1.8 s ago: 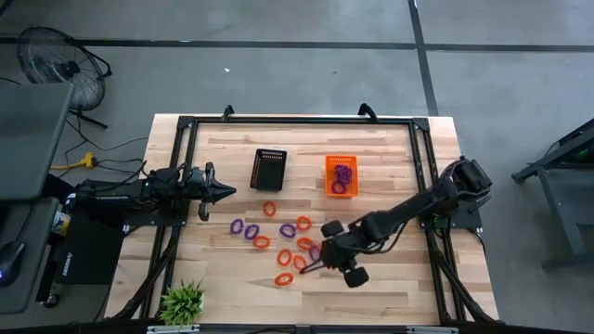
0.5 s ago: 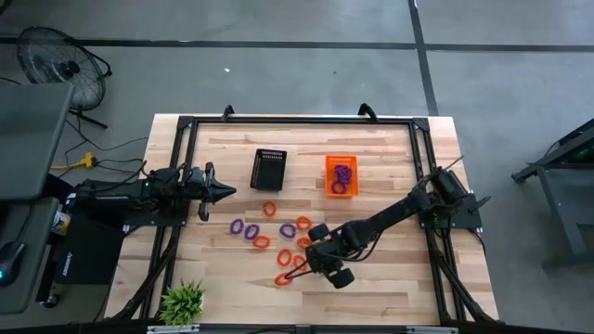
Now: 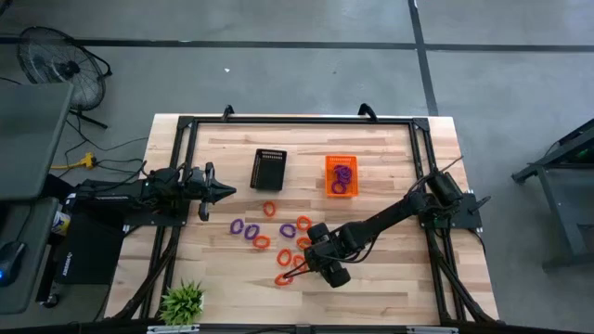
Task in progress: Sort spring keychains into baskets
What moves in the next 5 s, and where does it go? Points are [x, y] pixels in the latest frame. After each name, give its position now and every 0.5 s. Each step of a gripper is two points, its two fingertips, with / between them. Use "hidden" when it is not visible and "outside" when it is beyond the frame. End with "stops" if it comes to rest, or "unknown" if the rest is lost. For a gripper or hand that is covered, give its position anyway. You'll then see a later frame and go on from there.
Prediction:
purple spring keychain: hidden hidden hidden hidden hidden hidden hidden [322, 184] [336, 184] [335, 183] hidden
robot's right gripper: [321, 267]/[316, 255] [321, 269]/[317, 258] [320, 265]/[318, 260] [317, 262]/[317, 261] [306, 253]/[305, 252] [310, 221]/[310, 219] [320, 186]/[321, 184] [339, 178]/[340, 176] [339, 181]/[339, 179] [336, 180]/[336, 176] [334, 182]/[335, 173]

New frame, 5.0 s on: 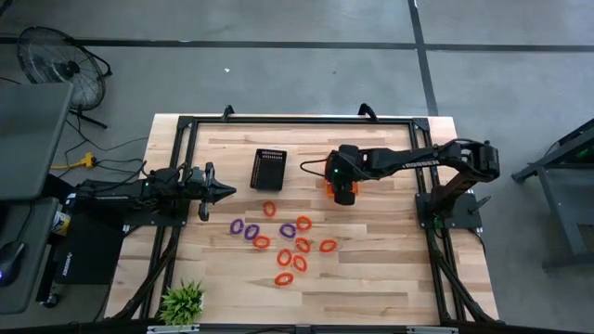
purple spring keychain: [288, 230] [288, 230] [288, 230] [288, 230] [288, 230] [288, 230] hidden hidden hidden [308, 205] [333, 182]
robot's right gripper: [334, 182]/[335, 173] [324, 204]/[323, 195] [304, 223]/[304, 214] [290, 230]/[289, 222] [290, 227]/[290, 219] [290, 229]/[290, 221] [289, 229]/[289, 221] [291, 226]/[290, 223] [292, 219]/[292, 217] [317, 198]/[317, 196] [345, 182]/[346, 180]

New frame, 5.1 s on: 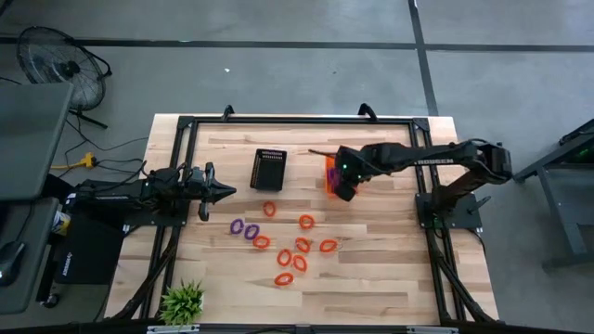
robot's left gripper: [236, 191]/[236, 191] [236, 191]/[236, 191] [236, 191]/[236, 191] [236, 191]/[236, 191] [236, 191]/[236, 191] [236, 186]/[236, 186] [236, 183]/[236, 183] [229, 175]/[229, 175] [221, 198]/[221, 198] [225, 211]/[229, 214] [226, 216]/[233, 220]
robot's right gripper: [345, 179]/[346, 177] [343, 179]/[344, 177] [340, 179]/[344, 173] [343, 176]/[346, 169] [355, 175]/[358, 167] [355, 177]/[357, 170] [354, 186]/[356, 178] [353, 188]/[356, 180] [354, 188]/[356, 180] stops

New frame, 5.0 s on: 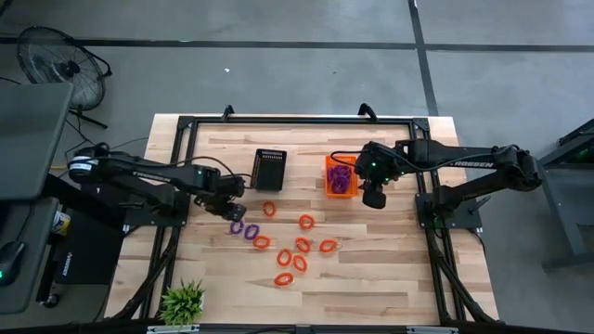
purple spring keychain: [237, 226] [237, 226] [237, 226] [237, 226] [254, 211] [273, 195] [294, 174] [299, 166] stops
robot's left gripper: [226, 216]/[233, 220] [225, 220]/[232, 224] [225, 222]/[232, 226] [227, 222]/[229, 223] [242, 211]/[243, 212] [272, 186]/[273, 187] [293, 167]/[294, 169] [298, 161]/[299, 163] stops
robot's right gripper: [359, 188]/[360, 180] [360, 189]/[361, 180] [360, 189]/[361, 181] [360, 189]/[361, 181] [359, 190]/[361, 181] [337, 193]/[337, 185] [324, 187]/[321, 178] [315, 173]/[313, 164] [306, 176]/[304, 167] [299, 184]/[296, 175] [296, 176]/[296, 173]

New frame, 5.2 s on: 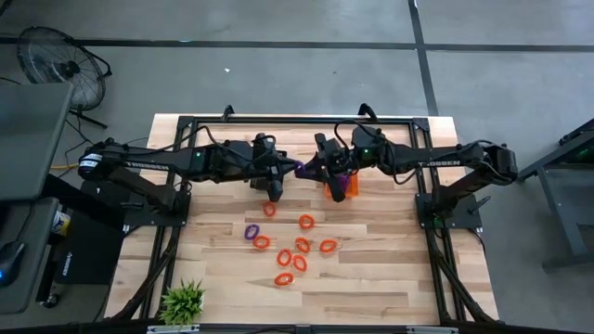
purple spring keychain: [299, 168] [300, 171] [303, 164] [330, 155] [343, 160] [343, 168] [341, 172] stops
robot's left gripper: [298, 163]/[299, 165] [296, 160]/[299, 171] [254, 134]/[261, 145] [245, 140]/[252, 151] [241, 146]/[248, 157] [247, 169]/[253, 179] [246, 182]/[252, 191] [240, 196]/[246, 204] [243, 213]/[247, 222] [237, 225]/[245, 232] [241, 230]/[250, 235]
robot's right gripper: [296, 175]/[296, 174] [296, 176]/[296, 175] [298, 171]/[298, 169] [329, 157]/[330, 156] [339, 164]/[340, 163] [339, 177]/[340, 176] [339, 179]/[342, 173] [339, 182]/[342, 174] [340, 185]/[343, 178] stops

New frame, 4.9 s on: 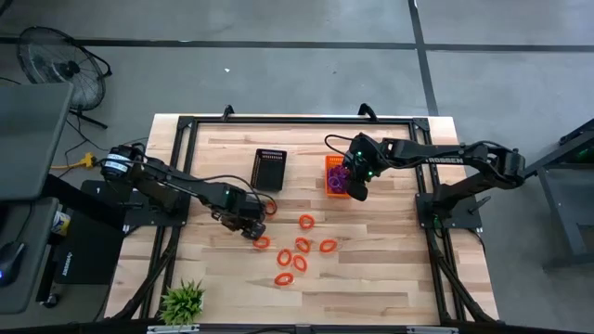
robot's left gripper: [240, 230]/[249, 235] [239, 230]/[249, 234] [241, 230]/[245, 232] [241, 231]/[243, 232] [247, 226]/[249, 227] [262, 215]/[264, 216] [282, 189]/[284, 191] [303, 165]/[304, 167] [307, 161]/[308, 163] [307, 160]/[308, 163] [311, 162]/[312, 164]
robot's right gripper: [343, 188]/[345, 180] [343, 188]/[345, 180] [343, 187]/[345, 180] [343, 187]/[345, 180] [343, 187]/[345, 180] [342, 189]/[344, 182] [335, 192]/[335, 185] [318, 184]/[316, 175] [313, 176]/[311, 167] stops

